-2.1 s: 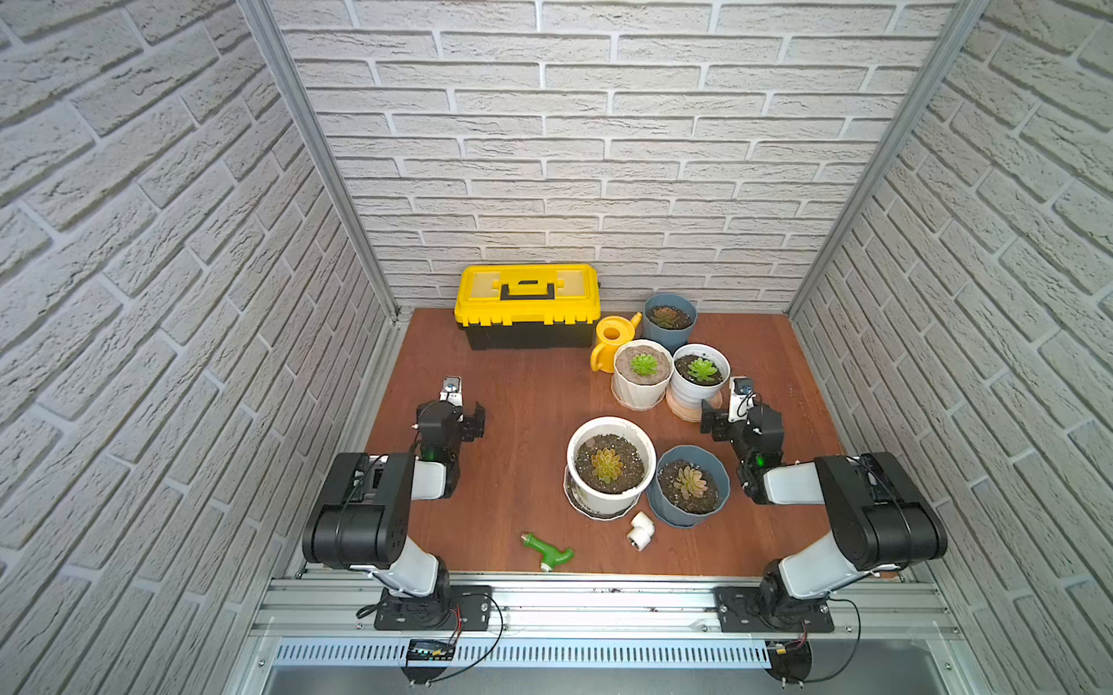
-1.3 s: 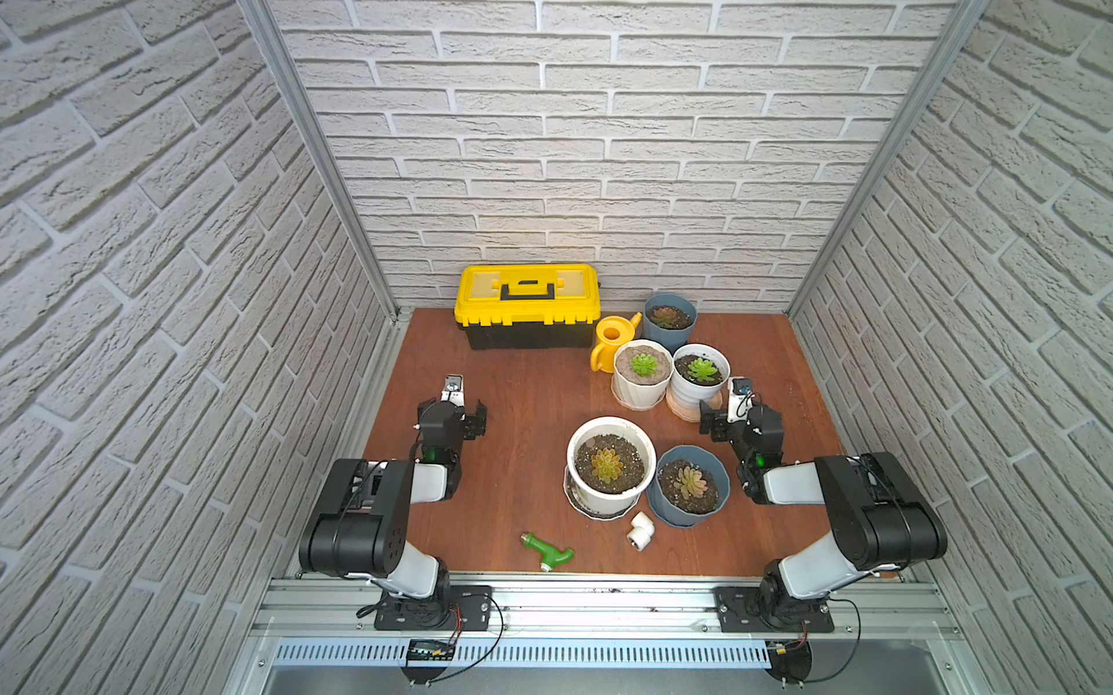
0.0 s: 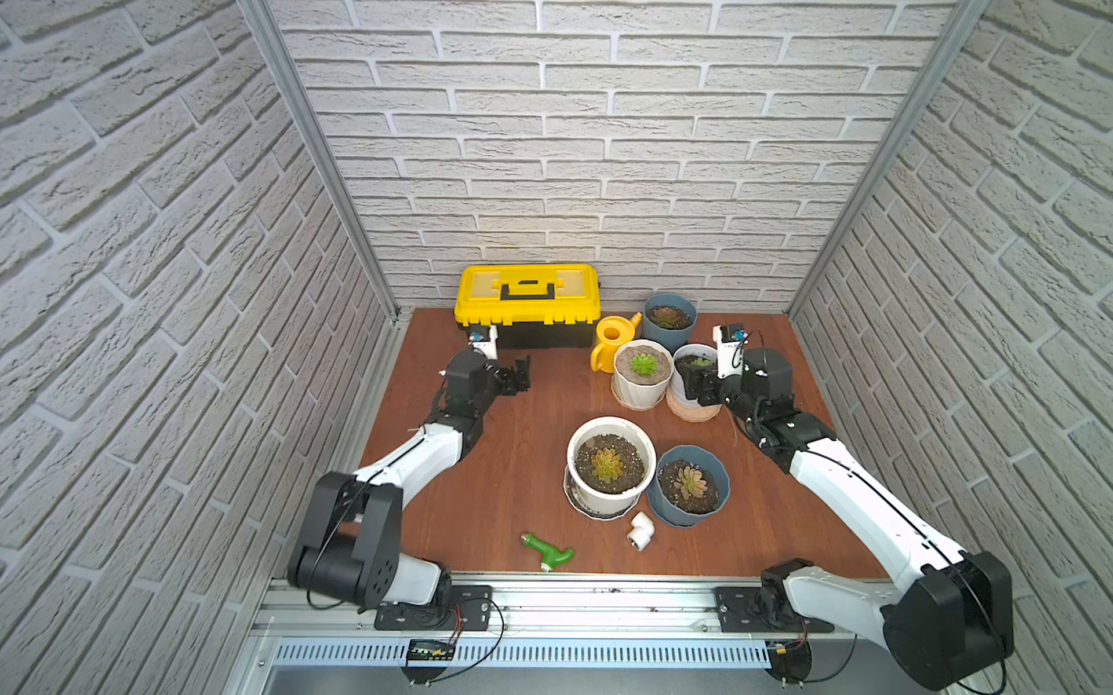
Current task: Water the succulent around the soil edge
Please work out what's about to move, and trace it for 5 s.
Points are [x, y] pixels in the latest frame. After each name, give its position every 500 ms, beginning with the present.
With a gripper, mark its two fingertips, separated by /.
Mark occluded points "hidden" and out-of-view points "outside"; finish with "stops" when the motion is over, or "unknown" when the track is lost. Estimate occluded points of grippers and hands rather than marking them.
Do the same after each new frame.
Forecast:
yellow watering can: [612, 342] [612, 342] [612, 342] [613, 346] [607, 360] [560, 374] [524, 394] [500, 412] [490, 422] stops
small white pot with green succulent: [642, 374] [642, 374] [642, 374] [642, 379] [643, 391] [642, 391] [620, 391] [588, 391] [572, 393] stops
robot's left gripper: [490, 357]/[530, 358] [562, 333]/[588, 348] [587, 337]/[609, 353] [605, 348]/[610, 352] [590, 369]/[596, 374] [541, 391]/[548, 396] [513, 423]/[522, 426] [487, 440]/[496, 441] [479, 443]/[502, 445] [468, 431]/[515, 432] [463, 423]/[512, 425]
robot's right gripper: [680, 367]/[716, 362] [656, 399]/[685, 389] [655, 393]/[684, 384] [658, 395]/[688, 387] [663, 358]/[686, 355] [664, 384]/[680, 383] [652, 388]/[662, 388] [597, 377]/[605, 376] [603, 351]/[617, 350] [698, 309]/[713, 312] [693, 313]/[701, 316]

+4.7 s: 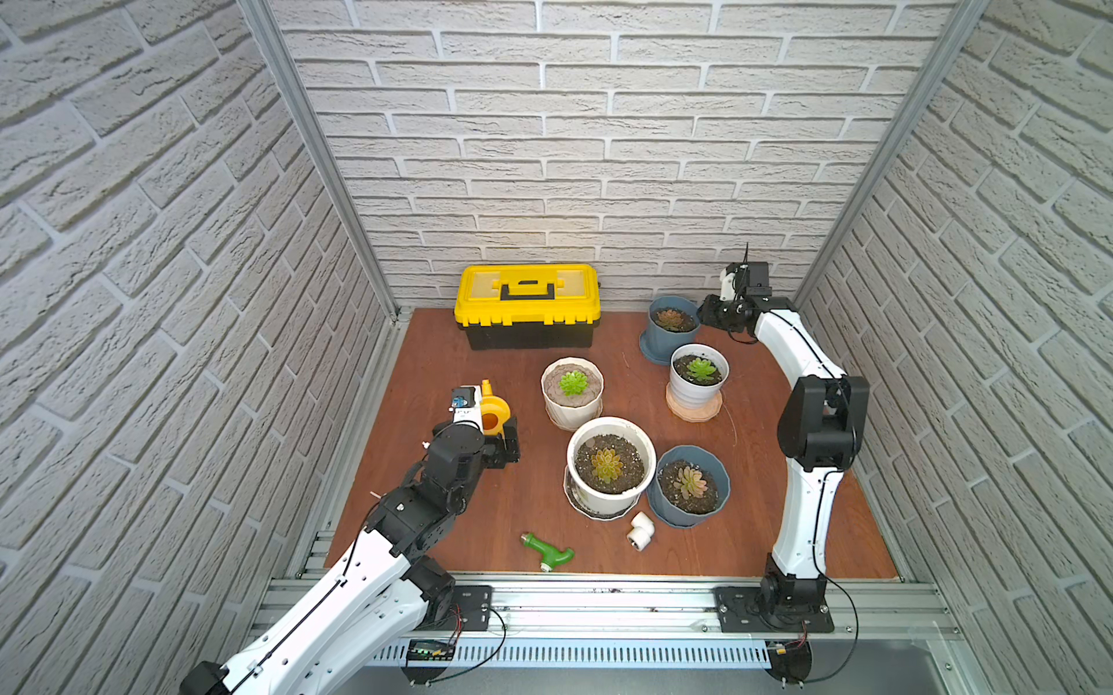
small white pot with green succulent: [572, 393] [572, 393] [572, 393] [572, 393] [572, 393] [572, 393] [572, 393] [572, 392] [567, 385] [556, 374] [556, 374]
blue pot with reddish succulent: [671, 328] [670, 328] [646, 347] [628, 365] [628, 377] stops
large white pot with succulent and saucer: [609, 467] [609, 467] [609, 467] [609, 467] [609, 467] [609, 467] [611, 466] [613, 457] [600, 435] [570, 426] [572, 438]
robot's left gripper: [466, 419]/[514, 419] [458, 416]/[509, 419] [443, 429]/[495, 440] [443, 433]/[495, 447] [478, 436]/[520, 446] [543, 437]/[573, 449] [571, 435]/[586, 440] [586, 426]/[594, 430] [564, 403]/[572, 405] [531, 402]/[539, 403] [534, 411]/[543, 412]
robot's right gripper: [698, 312]/[712, 316] [696, 315]/[701, 317] [682, 323]/[684, 323] [649, 348]/[652, 348] [660, 360]/[672, 358] [701, 410]/[715, 410] [705, 430]/[719, 430] [705, 427]/[718, 428] [703, 427]/[717, 428] [701, 438]/[717, 439] [703, 459]/[721, 461]

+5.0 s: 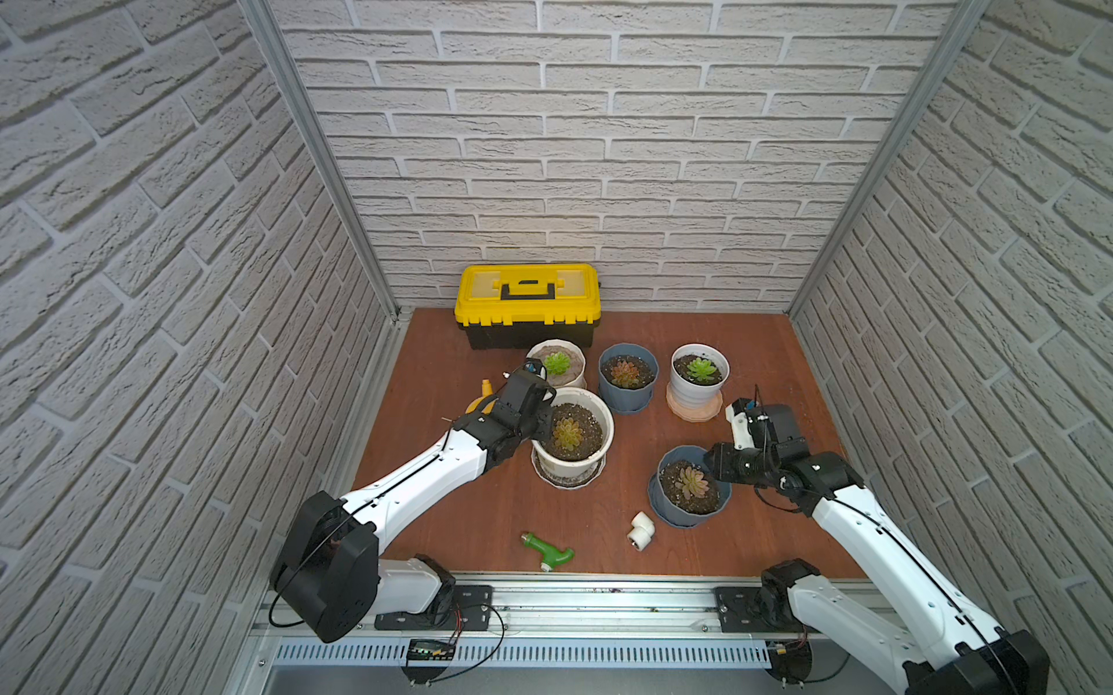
blue pot with tan succulent: [689, 487] [675, 469] [668, 436] stops
robot's left gripper: [534, 411]/[543, 412] [523, 407]/[547, 411] [496, 414]/[528, 418] [472, 444]/[505, 444] [470, 458]/[503, 456] [470, 456]/[503, 455] [469, 460]/[502, 458] [468, 461]/[501, 459] [468, 461]/[502, 460] [470, 456]/[502, 454] [480, 446]/[487, 445]
robot's right gripper: [703, 459]/[721, 461] [706, 459]/[710, 459] [697, 423]/[700, 423] [694, 422]/[699, 422] [690, 414]/[706, 413] [678, 425]/[684, 424] [658, 430]/[663, 429] [655, 428]/[661, 427] [655, 416]/[666, 413] [650, 426]/[662, 421] [643, 428]/[655, 422]

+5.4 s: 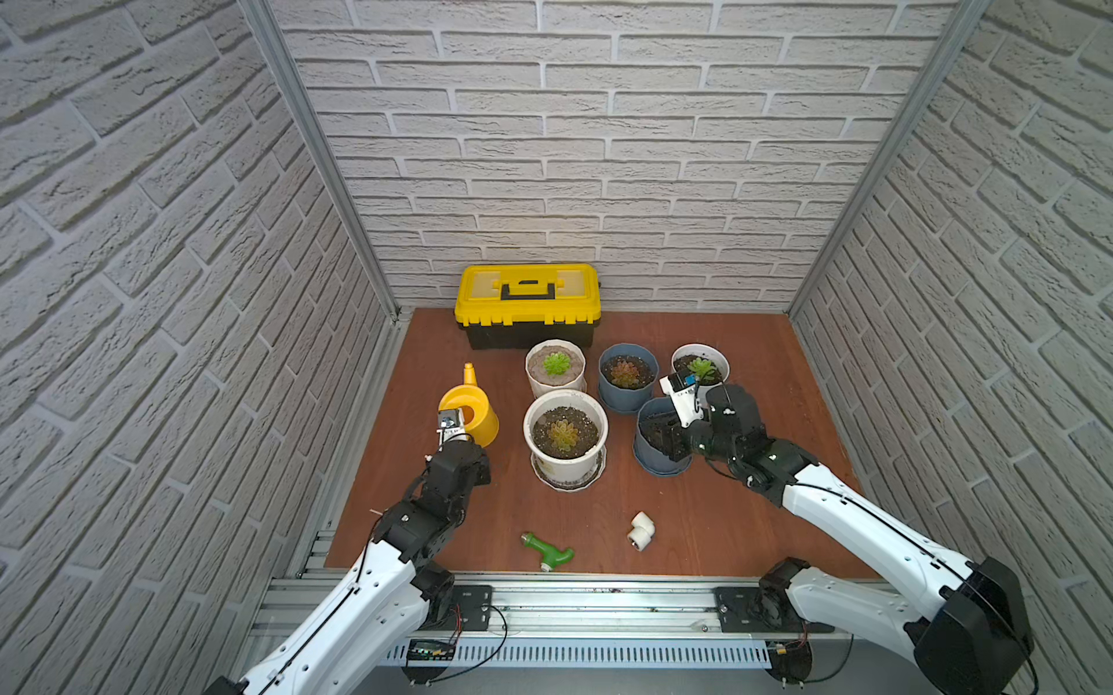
yellow watering can: [468, 410] [520, 396] [599, 417] [624, 423] [637, 427] [638, 427] [633, 427] [605, 421] [555, 410] [515, 410] [503, 395]
robot's left gripper: [462, 443]/[471, 441] [505, 409]/[515, 412] [571, 436]/[577, 444] [595, 434]/[601, 442] [609, 434]/[614, 443] [610, 432]/[616, 441] [608, 422]/[614, 431] [593, 419]/[599, 428] [530, 417]/[538, 424] [494, 412]/[503, 417] [485, 386]/[494, 390]
robot's right gripper: [640, 427]/[653, 420] [634, 409]/[648, 402] [634, 385]/[651, 378] [648, 388]/[669, 381] [662, 388]/[687, 386] [661, 395]/[684, 396] [659, 396]/[682, 398] [660, 391]/[686, 388] [676, 414]/[704, 396] [663, 432]/[690, 408] [660, 433]/[687, 408]

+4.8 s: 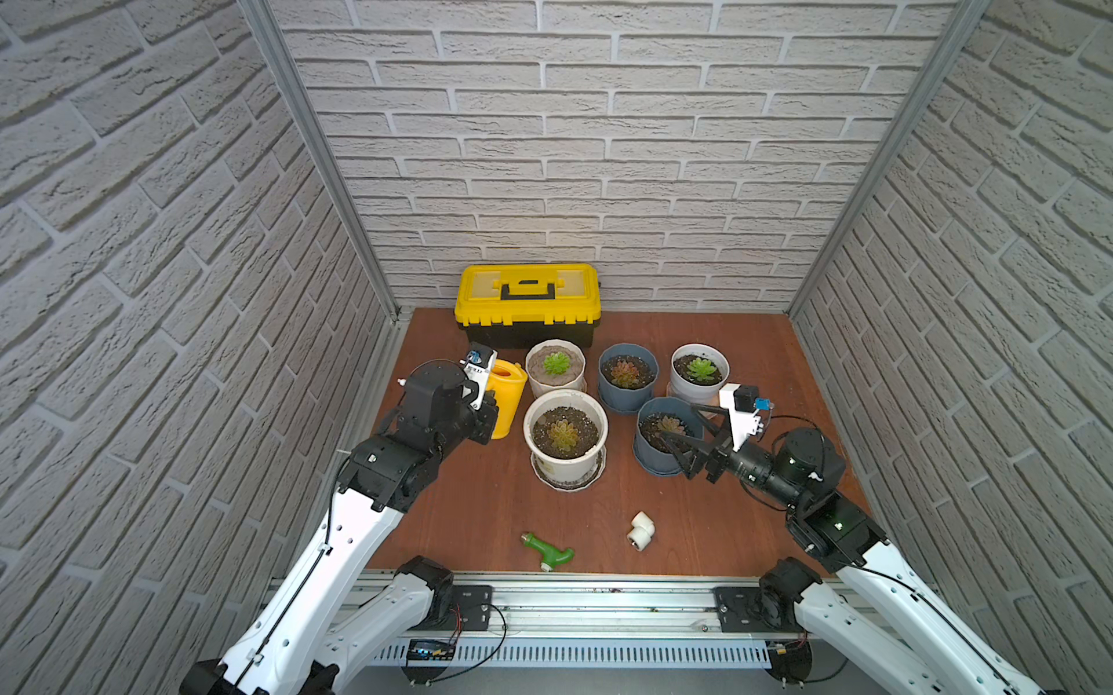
yellow watering can: [501, 398] [506, 391] [506, 377] [512, 354] [525, 343] [541, 348] [548, 358] [551, 364] [548, 370] [540, 378] [525, 386]
robot's left gripper: [482, 391]/[492, 395] [494, 379]/[502, 382] [498, 363]/[507, 367] [505, 339]/[513, 343] [519, 326]/[527, 330] [539, 330]/[547, 335] [546, 339]/[553, 344] [551, 343]/[558, 349] [547, 351]/[554, 358] [541, 358]/[547, 365] [528, 369]/[534, 375]

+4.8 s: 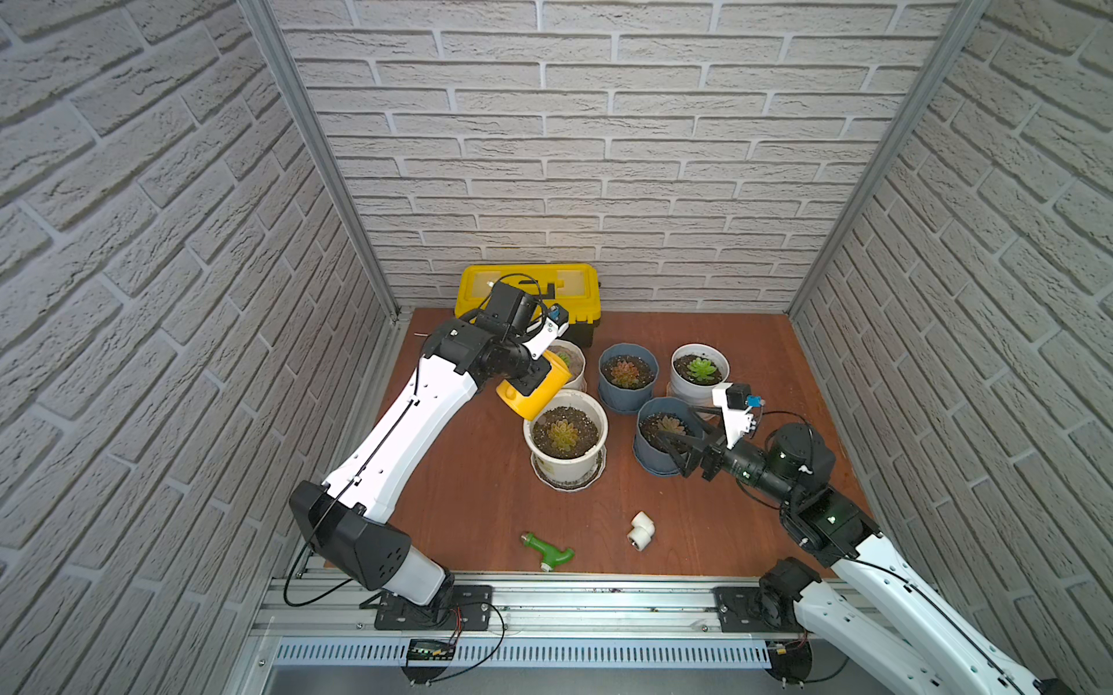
yellow watering can: [534, 384] [515, 387] [508, 375] [514, 363] [525, 351] [520, 359] [501, 385] [484, 422] [488, 466] [496, 475] [503, 467]
robot's left gripper: [533, 365]/[540, 372] [512, 369]/[519, 375] [501, 357]/[510, 361] [509, 347]/[517, 352] [519, 333]/[527, 337] [532, 329]/[539, 334] [503, 364]/[512, 369] [456, 435]/[466, 440] [459, 477]/[468, 480] [473, 468]/[482, 470] [483, 455]/[492, 458]

